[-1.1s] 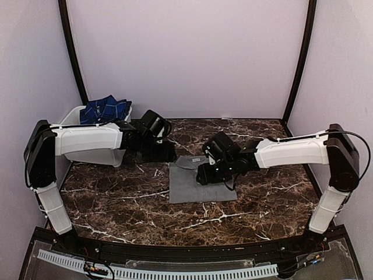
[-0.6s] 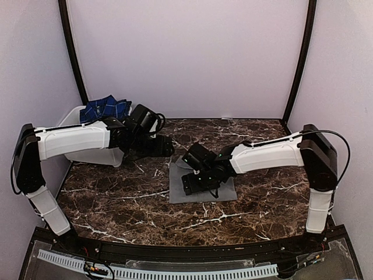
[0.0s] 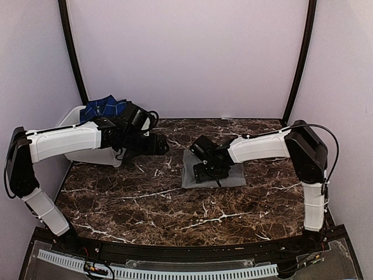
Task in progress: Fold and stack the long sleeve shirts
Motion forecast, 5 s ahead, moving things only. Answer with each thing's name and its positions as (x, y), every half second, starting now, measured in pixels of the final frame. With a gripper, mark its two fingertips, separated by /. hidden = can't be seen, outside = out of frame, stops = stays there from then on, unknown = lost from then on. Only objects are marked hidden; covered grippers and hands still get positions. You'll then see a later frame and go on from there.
folded grey shirt: (213, 170) (236, 150) (246, 143) (248, 142) (250, 141) (254, 139) (259, 137) stops
robot's left gripper: (149, 150)/(169, 149) (151, 151)/(170, 150) (152, 152)/(171, 151) (153, 152)/(171, 151) (153, 152)/(171, 151) (154, 154)/(172, 153) (154, 155)/(173, 154) (154, 150)/(174, 148) (156, 143)/(176, 141) (153, 134)/(174, 131) (147, 128)/(168, 125)
robot's right gripper: (199, 177)/(218, 174) (226, 155)/(242, 151) (234, 144)/(250, 141) (217, 141)/(224, 142) (216, 150)/(222, 151) (232, 148)/(237, 150) (233, 146)/(238, 148) (225, 131)/(241, 136) (223, 130)/(242, 134) (240, 119)/(257, 123) (247, 112)/(265, 117)

